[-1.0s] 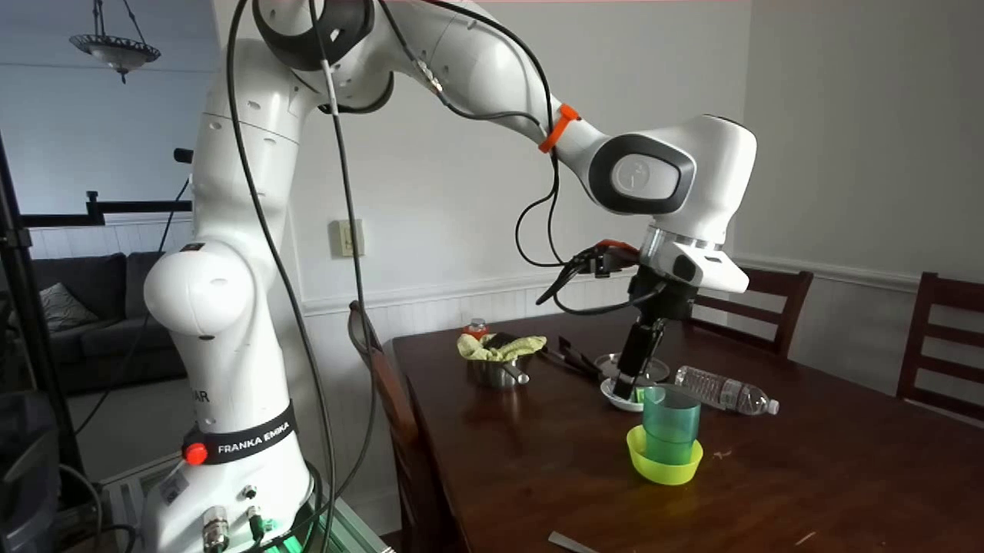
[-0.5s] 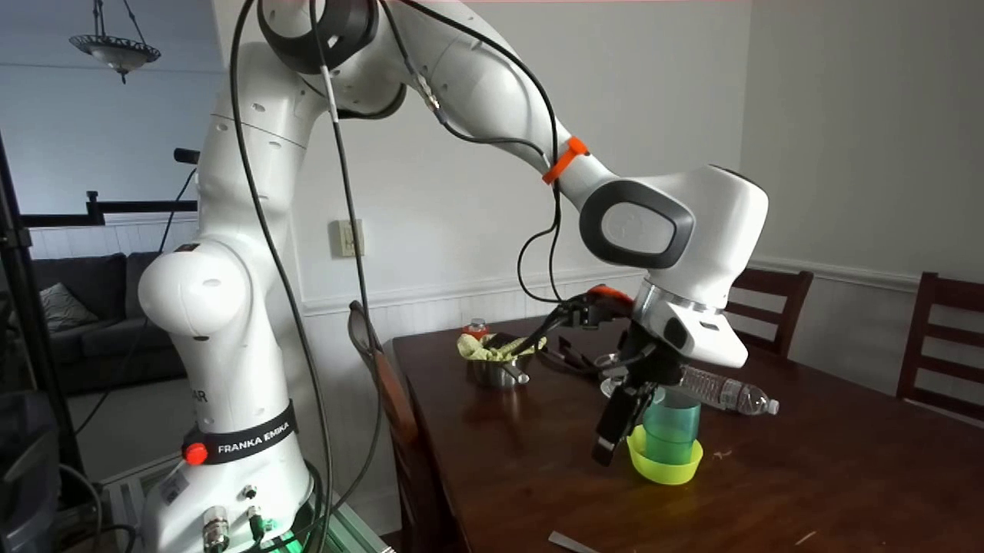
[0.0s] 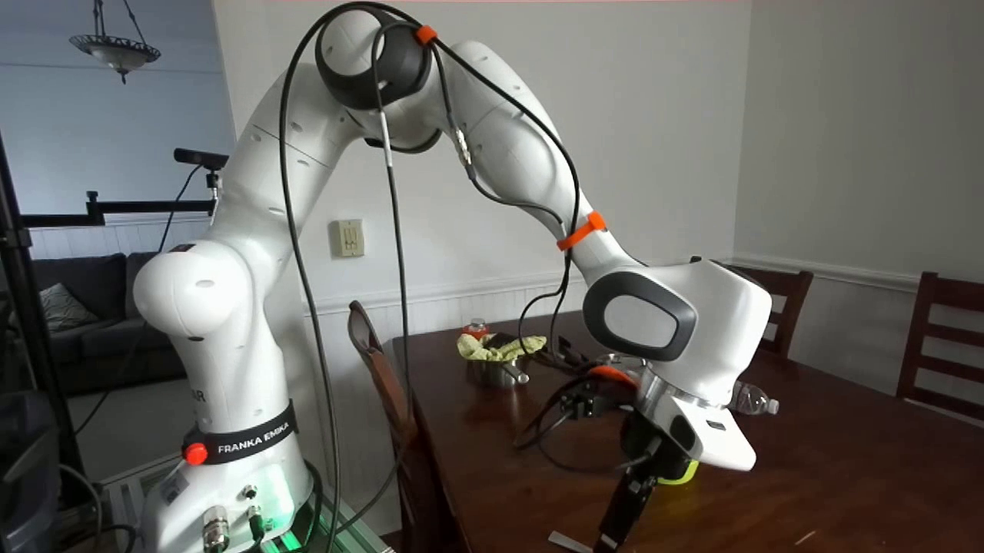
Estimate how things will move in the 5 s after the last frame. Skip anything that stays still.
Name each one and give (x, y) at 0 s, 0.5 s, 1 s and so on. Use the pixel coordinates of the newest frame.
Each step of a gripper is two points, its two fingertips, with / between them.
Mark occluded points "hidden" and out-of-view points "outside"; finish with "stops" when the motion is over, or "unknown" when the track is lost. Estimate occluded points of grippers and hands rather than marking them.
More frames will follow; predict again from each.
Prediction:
silver metal fork: (597, 551) (597, 551) (597, 551) (597, 551) (602, 551) (616, 551) (634, 519) (652, 462) (670, 405) (677, 391) (681, 393)
gripper: outside/(624, 521) outside/(625, 530) outside/(620, 542) outside/(623, 551) outside outside (644, 536)/(644, 532) (667, 454)/(667, 451) (678, 398)/(679, 395) (681, 390)/(683, 388) (684, 402)/(686, 400)

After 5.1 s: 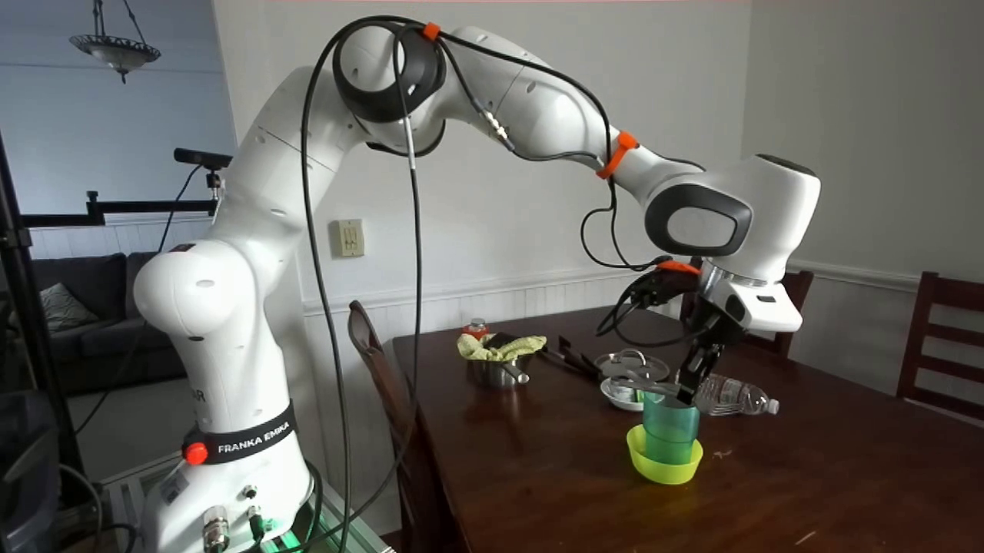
gripper: (685, 403)/(687, 400) (685, 401)/(687, 398) (682, 401)/(684, 399) (680, 402)/(682, 400) (679, 403)/(681, 401) (676, 406)/(684, 397) (678, 401)/(679, 400) (675, 403)/(682, 395) (676, 399)/(691, 379) (691, 370)/(694, 350) (694, 338)/(685, 323)

